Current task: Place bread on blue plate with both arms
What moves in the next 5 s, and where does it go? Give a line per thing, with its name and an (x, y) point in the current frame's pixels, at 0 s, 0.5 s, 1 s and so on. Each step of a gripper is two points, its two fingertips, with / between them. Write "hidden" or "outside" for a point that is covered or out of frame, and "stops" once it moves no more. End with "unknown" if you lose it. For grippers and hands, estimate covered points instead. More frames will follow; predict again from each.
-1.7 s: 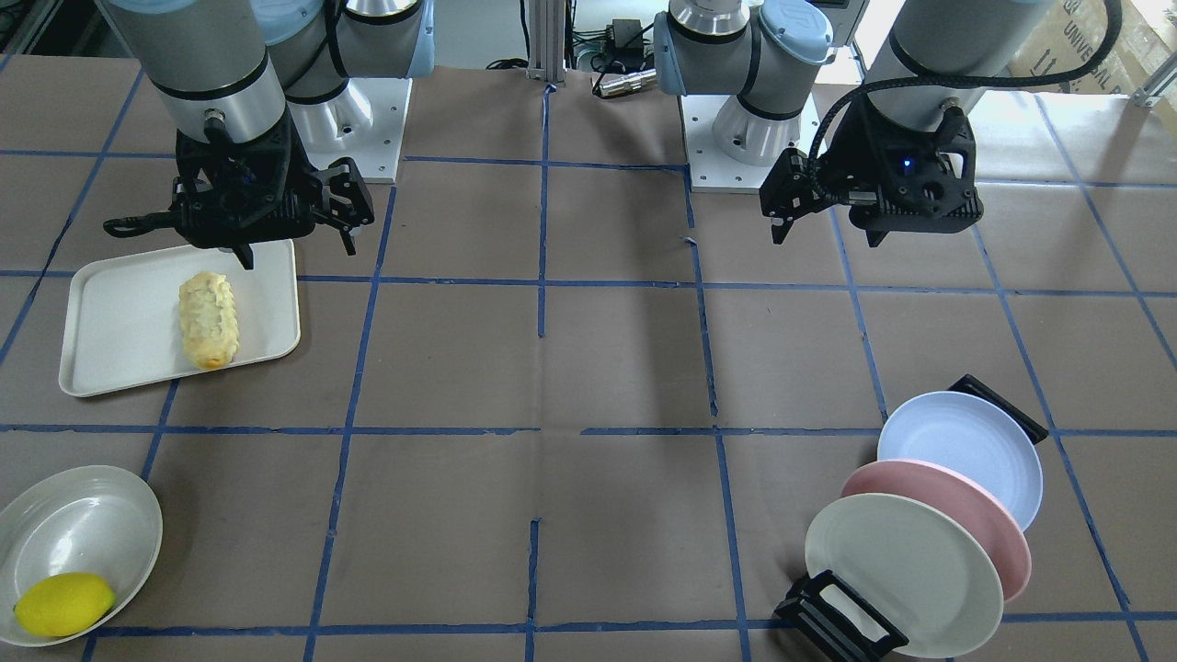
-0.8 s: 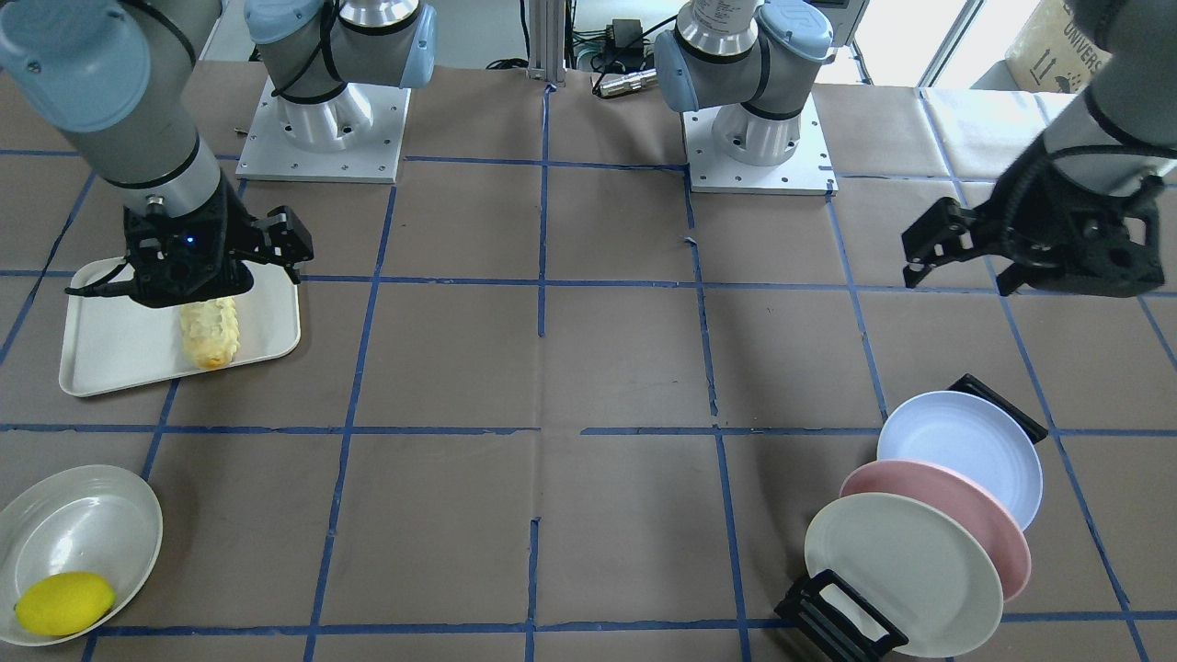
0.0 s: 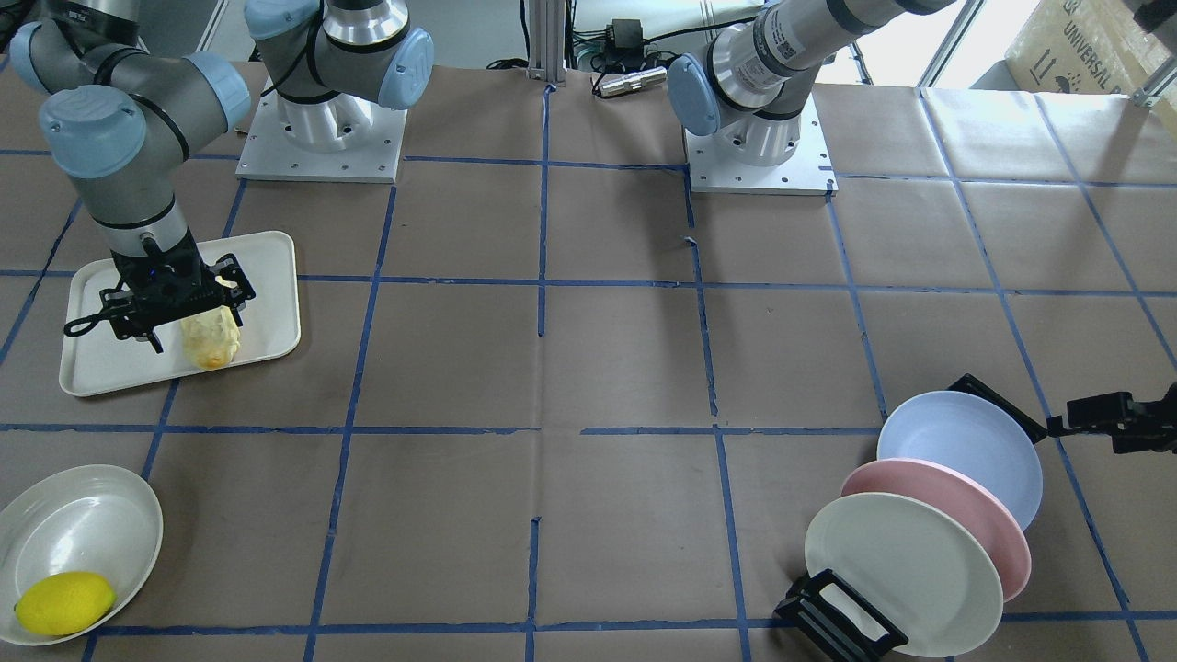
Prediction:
yellow bread loaf: (208, 320) (207, 324) (205, 327) (204, 331) (245, 307) (291, 280) (333, 255) (330, 250) (330, 248) (352, 270) (391, 310)
blue plate: (960, 462) (960, 461) (960, 460) (960, 460) (969, 426) (980, 389) (980, 349) (821, 301) (671, 340) (598, 380) (571, 397)
robot's left gripper: (1112, 443)/(1051, 428) (1058, 474)/(1010, 460) (1019, 480)/(988, 471) (1013, 478)/(1007, 476) (1034, 474)/(1029, 472) (1065, 433)/(1060, 431) (1051, 359)/(1044, 357) (891, 298)/(884, 296) (731, 347)/(725, 345) (637, 404)/(631, 402) (602, 418)/(595, 416)
robot's right gripper: (234, 326)/(160, 350) (238, 328)/(169, 352) (240, 332)/(189, 350) (208, 328)/(196, 332) (234, 292)/(224, 295) (323, 248)/(312, 249) (339, 241)/(328, 242) (337, 236)/(327, 237) (338, 235)/(327, 236) (342, 234)/(332, 235) (347, 239)/(337, 240)

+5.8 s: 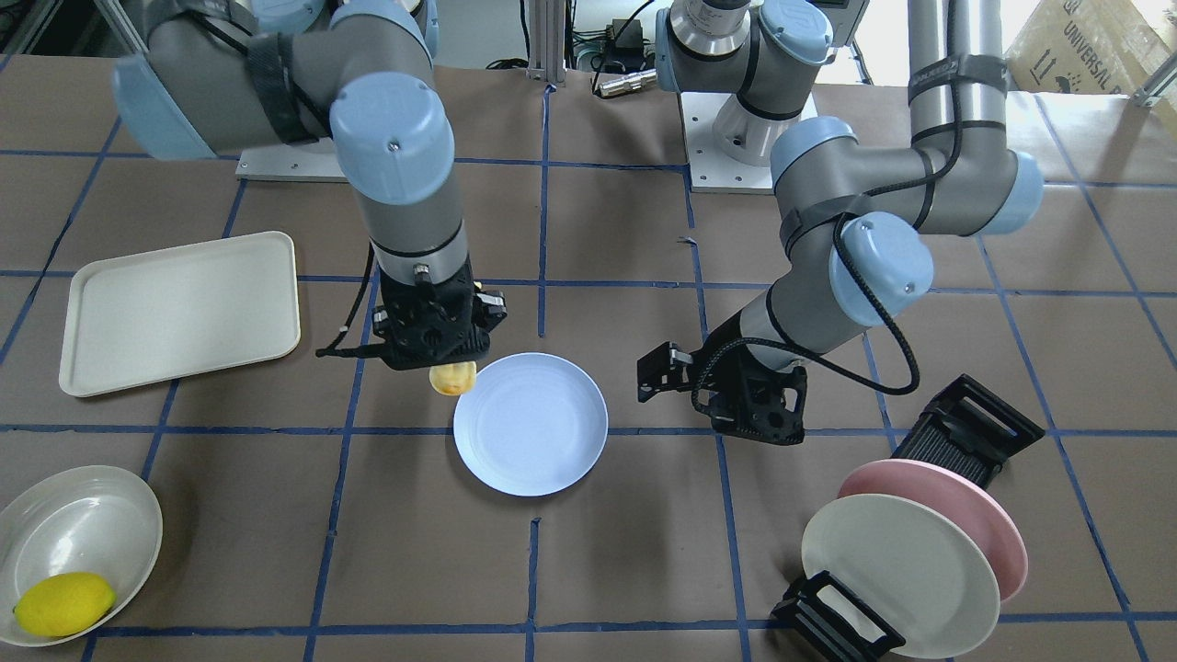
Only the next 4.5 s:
yellow bread loaf: (452, 373) (541, 434) (544, 440) (534, 438) stops
robot's left gripper: (700, 410)/(640, 397) (799, 331)/(722, 324) (825, 284)/(742, 277) (840, 268)/(754, 262) (857, 254)/(769, 248) stops
robot's right gripper: (454, 354)/(444, 355) (543, 421)/(534, 422) (565, 430)/(548, 433) (549, 458)/(494, 466) (528, 422)/(452, 433) (380, 318)/(288, 330) (332, 266)/(245, 276) (326, 253)/(235, 263) (331, 252)/(241, 263) (336, 253)/(248, 264)

